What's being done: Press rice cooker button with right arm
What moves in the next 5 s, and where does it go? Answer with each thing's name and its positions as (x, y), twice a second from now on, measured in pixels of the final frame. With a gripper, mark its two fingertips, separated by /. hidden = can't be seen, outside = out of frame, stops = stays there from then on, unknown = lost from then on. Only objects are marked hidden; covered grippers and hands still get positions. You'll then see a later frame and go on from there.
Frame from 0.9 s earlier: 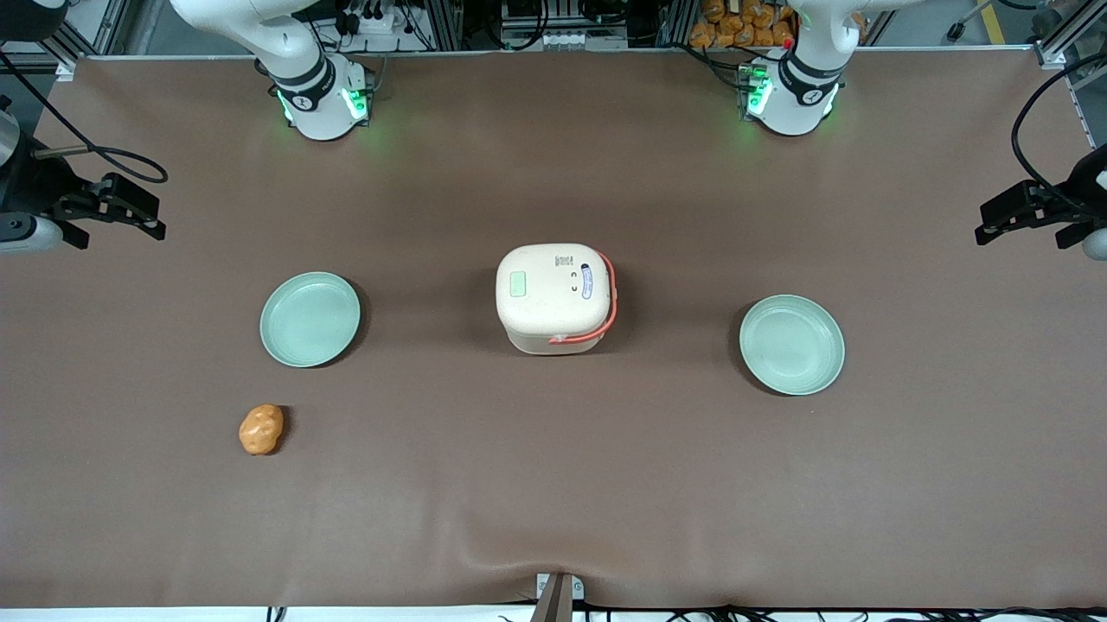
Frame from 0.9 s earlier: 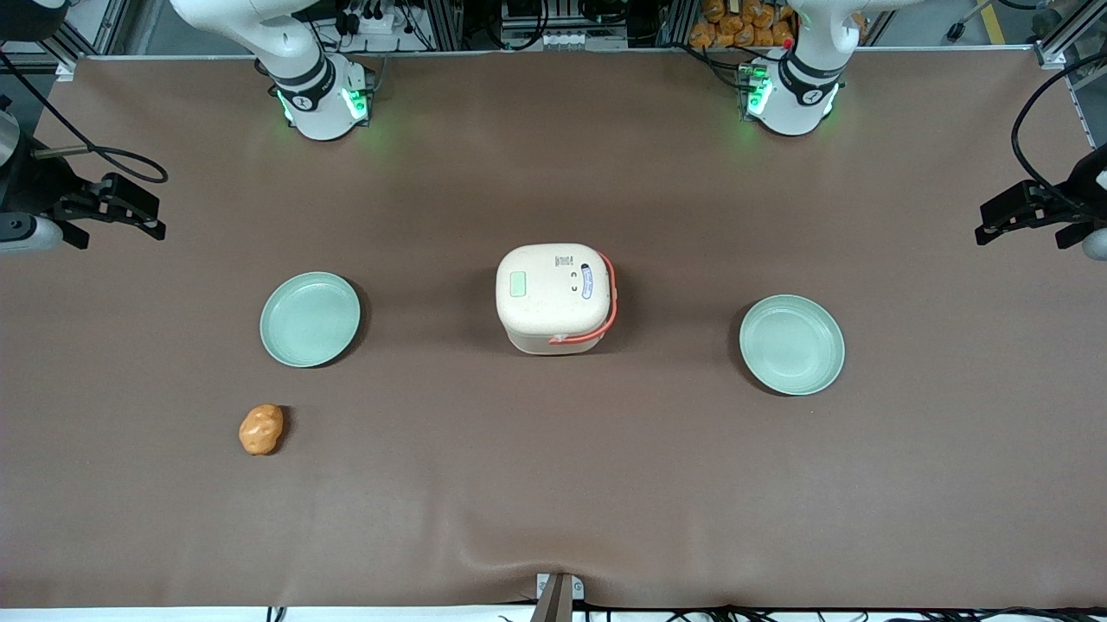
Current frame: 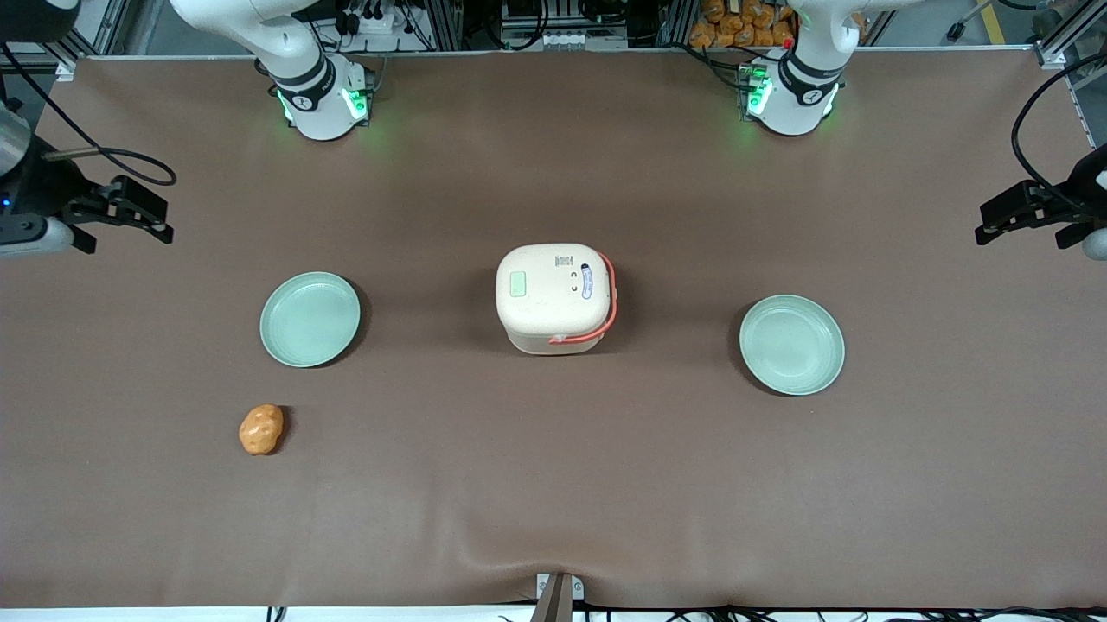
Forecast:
gripper: (100, 248)/(171, 238) (237, 252)/(305, 241) (381, 259)/(420, 253) (481, 269)/(482, 269) (503, 291)/(503, 291) (522, 293)/(523, 293) stops

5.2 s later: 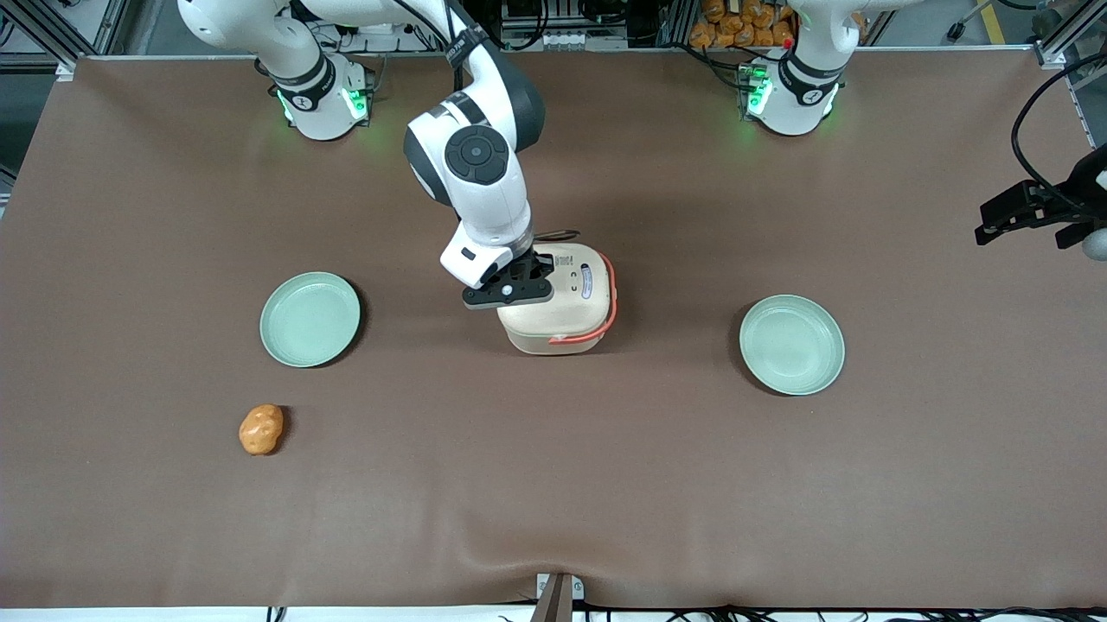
gripper: (520, 292)/(521, 292) (519, 277)/(524, 276) (502, 272)/(512, 271) (382, 248)/(426, 247) (163, 220)/(235, 215) (107, 228)/(180, 220) (91, 234)/(166, 225) (95, 241)/(167, 231) (91, 243)/(163, 231) (80, 241)/(156, 230) (87, 229)/(162, 218)

